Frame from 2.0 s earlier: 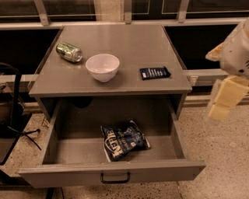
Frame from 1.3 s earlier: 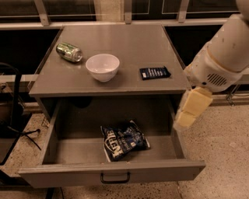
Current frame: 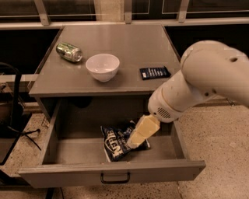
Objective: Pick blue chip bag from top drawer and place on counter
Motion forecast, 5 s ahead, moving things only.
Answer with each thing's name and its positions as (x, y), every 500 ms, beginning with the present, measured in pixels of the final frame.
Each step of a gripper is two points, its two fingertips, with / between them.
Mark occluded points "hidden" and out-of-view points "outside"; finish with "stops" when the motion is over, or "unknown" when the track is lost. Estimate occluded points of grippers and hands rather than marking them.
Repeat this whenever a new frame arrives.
robot gripper: (131, 146)/(135, 131) (131, 147)/(135, 133) (128, 150)/(132, 135) (123, 154)/(127, 138) (116, 157)/(121, 140) (110, 159)/(116, 140) (107, 156)/(114, 139) (105, 153)/(113, 138) (106, 154)/(113, 139) (105, 154)/(112, 140) (105, 152)/(111, 141)

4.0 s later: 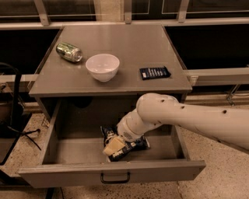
blue chip bag: (124, 141) (122, 142) (120, 142) (118, 142) (117, 142) (116, 138) (115, 129) (118, 113) (119, 108) (117, 101) (110, 74)
robot gripper: (106, 154)/(113, 139) (105, 154)/(112, 140) (105, 152)/(111, 141) (106, 149)/(110, 143) (107, 147)/(109, 144) (106, 140)/(108, 137) (104, 130)/(106, 127) (107, 112)/(109, 109) (108, 106)/(110, 103) (104, 99)/(106, 96) (95, 72)/(97, 70)

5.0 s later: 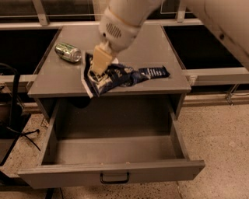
blue chip bag: (110, 74) (101, 53) (98, 48) (99, 51) (99, 55) (100, 57) (109, 58) (119, 60) (129, 63) (125, 72) (121, 81)
robot gripper: (95, 72)/(97, 70) (84, 50)/(86, 48) (82, 45)/(84, 43) (84, 49)/(86, 46) (86, 52)/(88, 49) (87, 54)/(90, 51) (96, 55)/(99, 52) (107, 57)/(109, 54) (116, 60)/(118, 58) (112, 69)/(114, 66) (108, 78)/(110, 75)

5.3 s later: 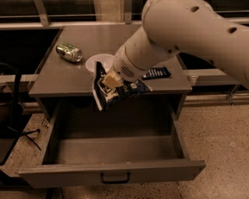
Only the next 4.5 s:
blue chip bag: (118, 86) (115, 87) (110, 86) (108, 83) (107, 80) (106, 79) stops
white bowl: (102, 67) (102, 67) (102, 67) (100, 66) (98, 64) (96, 63) (95, 61) stops
robot gripper: (105, 84)/(108, 81) (102, 85)/(105, 82) (98, 84)/(101, 80) (96, 81)/(99, 78) (95, 79)/(98, 76) (94, 77)/(97, 74) (95, 75)/(97, 72) (95, 75)/(97, 72) (95, 75)/(98, 72) (92, 89)/(97, 71)

